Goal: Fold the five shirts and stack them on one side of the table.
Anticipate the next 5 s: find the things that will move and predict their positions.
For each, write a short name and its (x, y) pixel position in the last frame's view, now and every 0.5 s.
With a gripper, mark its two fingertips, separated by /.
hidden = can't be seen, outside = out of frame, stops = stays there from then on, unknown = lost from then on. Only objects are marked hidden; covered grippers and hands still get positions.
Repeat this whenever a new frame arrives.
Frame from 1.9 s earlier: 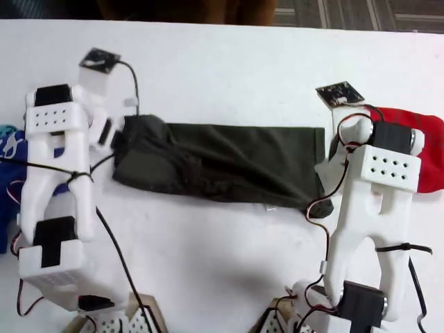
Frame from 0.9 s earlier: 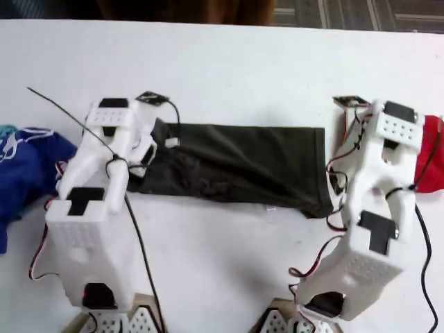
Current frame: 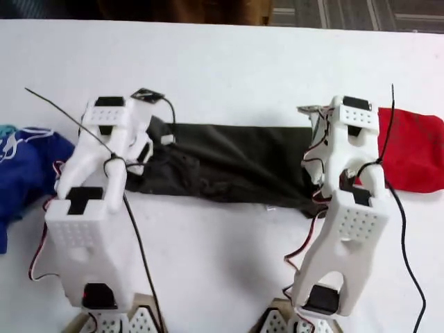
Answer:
dark green shirt: (223, 164) (223, 164) (223, 164) (223, 164) (223, 164) (222, 164) (222, 164) (222, 164) (217, 163) (197, 160) (176, 159)
left gripper: (139, 182)/(130, 182) (139, 182)/(130, 182) (139, 182)/(130, 182) (139, 182)/(130, 182) (139, 182)/(130, 182) (139, 182)/(130, 182) (140, 182)/(131, 181) (136, 174)/(126, 173) (107, 167)/(96, 168) (64, 176)/(54, 177) (28, 201)/(19, 204)
right gripper: (321, 189)/(349, 185) (318, 189)/(345, 185) (320, 187)/(348, 183) (316, 185)/(345, 181) (313, 189)/(345, 183) (304, 193)/(330, 187) (305, 186)/(318, 185) (305, 185)/(313, 185) (294, 178)/(302, 178) (258, 152)/(266, 150) (181, 156)/(188, 152)

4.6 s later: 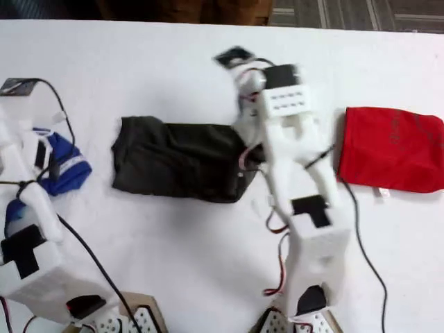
dark green shirt: (191, 159) (172, 159) (167, 158) (164, 158) stops
left gripper: (56, 178)/(46, 180) (21, 207)/(12, 210) (19, 214)/(10, 217) (18, 221)/(9, 223) (28, 213)/(18, 215) (76, 178)/(61, 179) (124, 142)/(104, 143) (127, 136)/(112, 136) (118, 135)/(106, 134) (111, 146)/(100, 146) (111, 185)/(101, 183)
right gripper: (248, 144)/(257, 142) (164, 159)/(171, 155) (148, 169)/(156, 164) (137, 172)/(147, 165) (151, 150)/(166, 140) (183, 139)/(197, 131) (215, 128)/(228, 122) (217, 132)/(227, 127) (215, 135)/(225, 130) (225, 127)/(236, 123) (246, 120)/(257, 116)

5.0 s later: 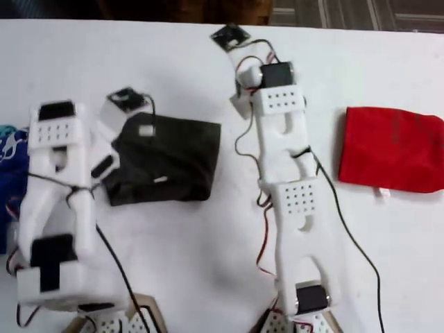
dark green shirt: (163, 157) (162, 157) (162, 157) (162, 157) (161, 160) (161, 161) (160, 161) (160, 162) (160, 162) (157, 163) (152, 166)
left gripper: (111, 185)/(101, 183) (114, 198)/(105, 194) (114, 196)/(105, 193) (121, 187)/(112, 184) (111, 194)/(101, 189) (121, 181)/(110, 178) (131, 168)/(118, 167) (134, 163)/(119, 164) (126, 172)/(109, 172) (114, 187)/(100, 187) (101, 203)/(92, 203)
right gripper: (246, 120)/(257, 116) (280, 136)/(292, 134) (295, 139)/(307, 139) (296, 139)/(307, 139) (296, 139)/(307, 139) (296, 139)/(307, 139) (296, 139)/(307, 139) (288, 139)/(300, 138) (271, 139)/(283, 138) (226, 163)/(245, 153) (175, 193)/(201, 173)

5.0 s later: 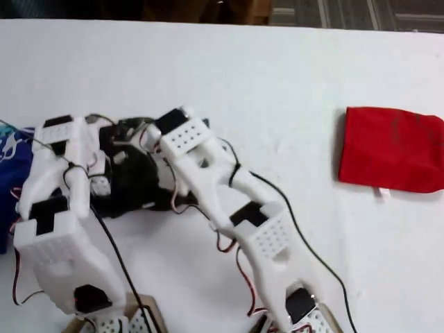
dark green shirt: (152, 166) (144, 165) (129, 161) (133, 162) (135, 164) (137, 165) (147, 165) (154, 164) stops
left gripper: (101, 203)/(92, 203) (89, 187)/(81, 187) (52, 164)/(44, 167) (74, 157)/(65, 159) (69, 154)/(55, 159) (38, 171)/(19, 180) (30, 193)/(15, 200) (30, 193)/(15, 200) (31, 195)/(15, 201) (40, 205)/(19, 207) (46, 213)/(22, 212)
right gripper: (175, 193)/(201, 173) (175, 193)/(201, 173) (196, 165)/(220, 151) (195, 163)/(219, 148) (191, 162)/(215, 146) (183, 168)/(208, 151) (187, 180)/(215, 163) (205, 176)/(233, 162) (215, 161)/(244, 150) (201, 159)/(235, 149) (187, 168)/(222, 158)

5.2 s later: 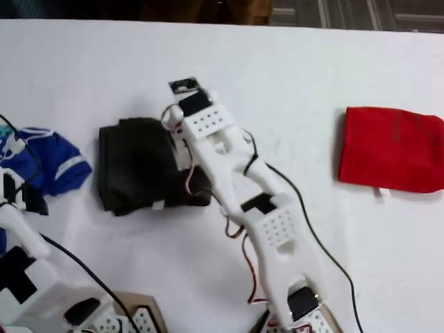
dark green shirt: (155, 164) (155, 164) (156, 164) (165, 161) (195, 153) (235, 144) (314, 137) (370, 141) (387, 149) (389, 151) (391, 152)
left gripper: (47, 214)/(22, 213) (47, 214)/(22, 213) (47, 214)/(22, 213) (46, 214)/(22, 213) (41, 213)/(18, 216) (36, 213)/(15, 218) (36, 213)/(15, 218) (36, 213)/(15, 218) (36, 214)/(15, 218) (38, 217)/(15, 219) (36, 222)/(13, 223)
right gripper: (185, 171)/(219, 161) (186, 176)/(206, 168) (188, 175)/(197, 171) (203, 161)/(212, 157) (236, 146)/(245, 144) (279, 132)/(288, 131) (359, 126)/(368, 128) (419, 137)/(427, 142) (438, 155)/(443, 160) (439, 165)/(443, 171) (437, 169)/(443, 176)

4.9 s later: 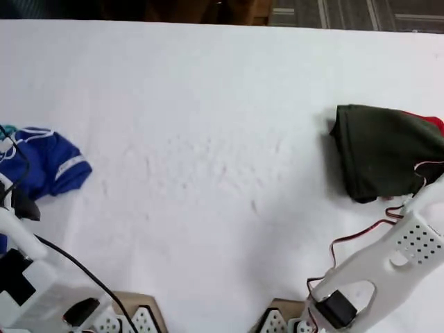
left gripper: (39, 219)/(15, 220) (26, 231)/(5, 236) outside outside outside outside outside outside outside (45, 127)/(35, 131) (112, 135)/(104, 140)
right gripper: (439, 172)/(443, 179) (429, 155)/(443, 164) (347, 167)/(368, 171) (321, 196)/(342, 198) (332, 205)/(351, 208) (342, 215)/(360, 219) (345, 221)/(362, 224) stops

